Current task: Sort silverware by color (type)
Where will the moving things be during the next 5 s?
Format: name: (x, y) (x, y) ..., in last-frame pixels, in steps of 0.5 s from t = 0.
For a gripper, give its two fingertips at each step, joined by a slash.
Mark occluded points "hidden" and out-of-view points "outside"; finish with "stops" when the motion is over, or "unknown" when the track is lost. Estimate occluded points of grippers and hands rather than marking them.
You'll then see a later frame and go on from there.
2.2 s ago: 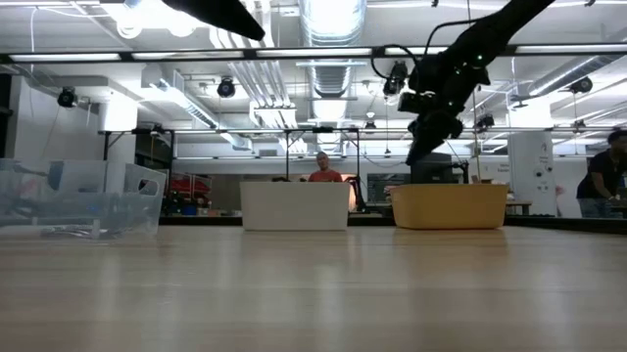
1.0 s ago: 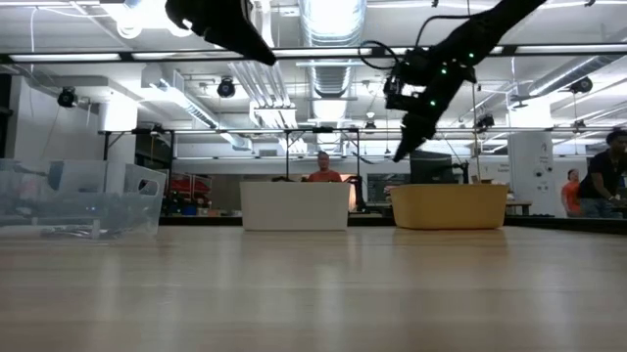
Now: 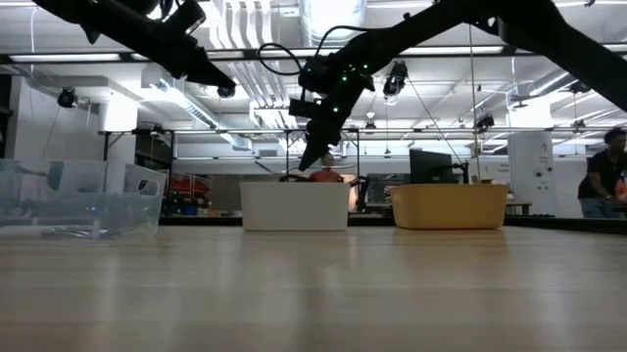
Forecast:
gray utensil: (303, 169) (293, 179) hidden hidden hidden hidden hidden hidden hidden hidden hidden
robot's left gripper: (234, 87)/(234, 87) (240, 77)/(240, 77) (235, 80)/(235, 80) (235, 74)/(235, 74) (235, 76)/(235, 76) (240, 112)/(240, 112) (172, 87)/(172, 87) (91, 86)/(91, 86) outside outside outside
robot's right gripper: (302, 167)/(302, 167) (294, 175)/(294, 175) (293, 194)/(293, 194) (294, 194)/(294, 193) (301, 176)/(301, 175) (326, 146)/(326, 147) (329, 120)/(329, 121) (318, 99)/(318, 101) (318, 93)/(317, 96) stops

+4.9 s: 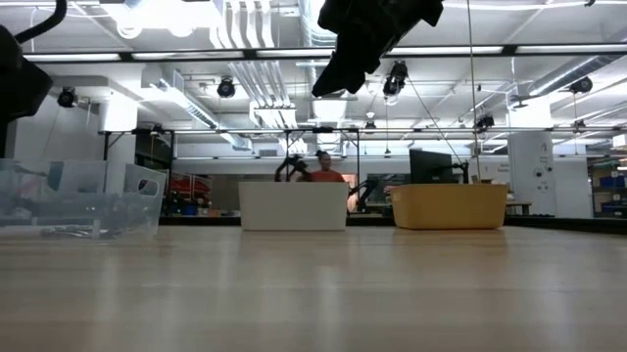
red-handled fork: hidden hidden (3, 235) (10, 241) (34, 217) (118, 163) (158, 123) (184, 89) (226, 70) (291, 74) (318, 76)
robot's left gripper: outside outside outside outside outside (138, 168)/(138, 169) (147, 138)/(147, 139) (161, 109)/(161, 110) (238, 48)/(238, 49) (317, 60)/(318, 60) (323, 67)/(324, 67)
robot's right gripper: (316, 89)/(315, 92) (319, 95)/(318, 98) (326, 108)/(325, 111) (328, 111)/(327, 113) (349, 123)/(347, 125) (347, 127)/(345, 132) (331, 135)/(332, 149) (286, 69)/(287, 88) (307, 48)/(308, 60) (367, 60)/(370, 67) (357, 37)/(363, 43)

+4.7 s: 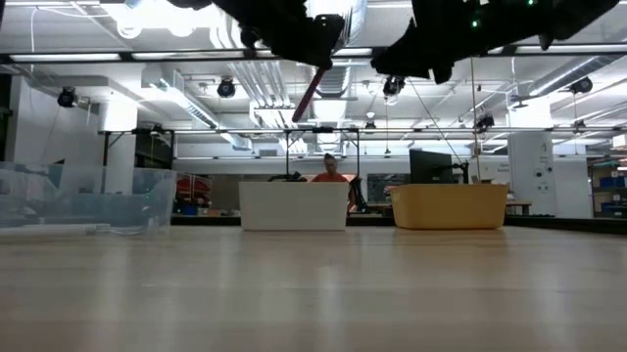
red-handled fork: (317, 75) (318, 77) (314, 80) (313, 81) (317, 83) (320, 84) (349, 87) (419, 114) (391, 123) (378, 117) (376, 115)
robot's left gripper: (325, 62)/(326, 62) (322, 65)/(324, 65) (320, 70)/(321, 70) (313, 72)/(314, 72) (322, 74)/(324, 74) (326, 72)/(328, 72) (331, 76)/(334, 77) (360, 79)/(360, 77) (356, 109)/(357, 100) (382, 132)/(386, 122) (386, 128)/(387, 127)
robot's right gripper: (372, 67)/(376, 72) (346, 34)/(352, 39) (329, 43)/(337, 48) (331, 36)/(336, 39) (335, 42)/(342, 46) (335, 44)/(337, 45) (349, 50)/(349, 50) (402, 74)/(402, 74) (369, 81)/(369, 81) (356, 67)/(356, 67) (355, 65)/(355, 65)

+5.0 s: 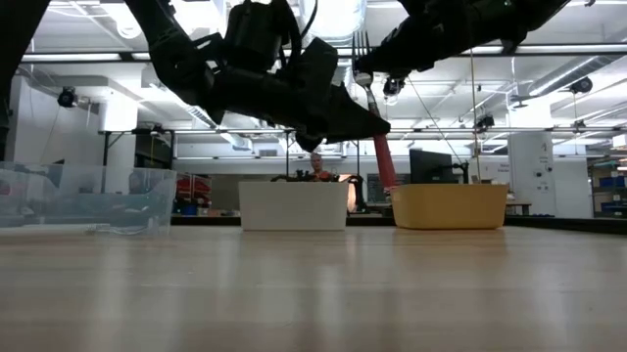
red-handled fork: (376, 115) (354, 95) (337, 78) (332, 71) (332, 72) (332, 75) (334, 76) (353, 82) (382, 118) (414, 153) (436, 175)
robot's left gripper: (386, 128)/(387, 127) (372, 120)/(373, 119) (339, 87)/(340, 86) (337, 85)/(339, 85) (337, 86)/(339, 86) (337, 88)/(339, 87) (335, 90)/(343, 88) (324, 90)/(339, 88) (277, 53)/(289, 50) (253, 36)/(264, 34) (247, 30)/(259, 29)
robot's right gripper: (355, 65)/(355, 65) (356, 70)/(357, 72) (360, 51)/(362, 57) (335, 66)/(341, 69) (325, 69)/(331, 72) (328, 75)/(329, 75) (327, 75)/(328, 75) (347, 76)/(348, 77) (367, 106)/(367, 106) (412, 155)/(411, 155) (442, 183)/(440, 184)

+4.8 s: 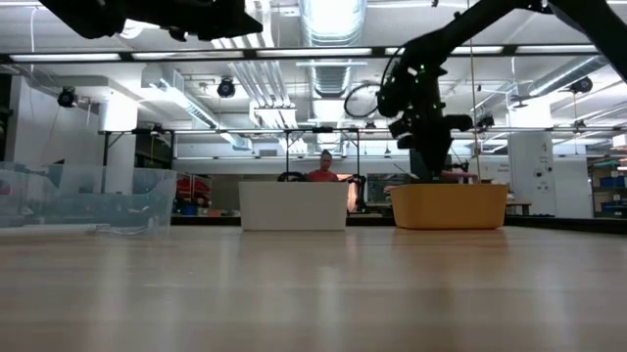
clear plastic bin: (85, 201) (85, 201) (85, 201) (85, 201) (85, 201) (84, 201) (81, 201) (76, 201) stops
robot's left gripper: (247, 30)/(260, 28) (247, 32)/(259, 31) (247, 35)/(259, 35) (249, 50)/(261, 49) (207, 131)/(213, 134) (207, 172)/(207, 172) (186, 191)/(186, 191) (134, 189)/(134, 189) (163, 124)/(163, 124) (166, 81)/(166, 81) (154, 74)/(154, 74)
robot's right gripper: (435, 174)/(434, 174) (442, 200)/(441, 200) (443, 216)/(440, 216) (445, 202)/(441, 202) (434, 163)/(435, 162) (423, 128)/(423, 128) (419, 128)/(419, 129) (416, 126)/(415, 127) (388, 137)/(387, 138) (401, 154)/(399, 155) (421, 136)/(419, 136)

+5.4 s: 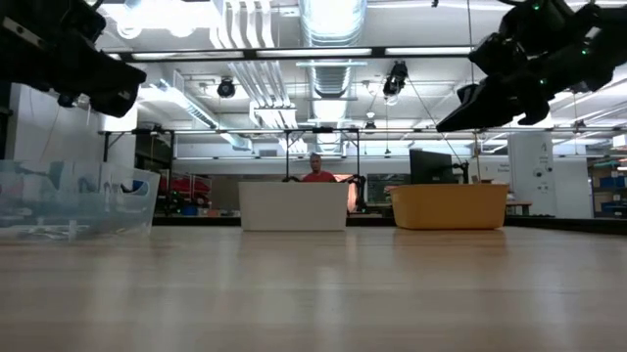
robot's left gripper: (142, 77)/(142, 77) (134, 86)/(134, 86) (135, 83)/(135, 83) (141, 86)/(141, 86) (142, 88)/(142, 88) stops
robot's right gripper: (436, 129)/(436, 129) (446, 135)/(446, 135) (454, 143)/(454, 143) (457, 143)/(457, 143) (456, 149)/(456, 149) (457, 146)/(457, 146) (462, 123)/(462, 123) (463, 125)/(463, 125) (491, 103)/(491, 103) (496, 105)/(496, 105) (495, 106)/(495, 106)

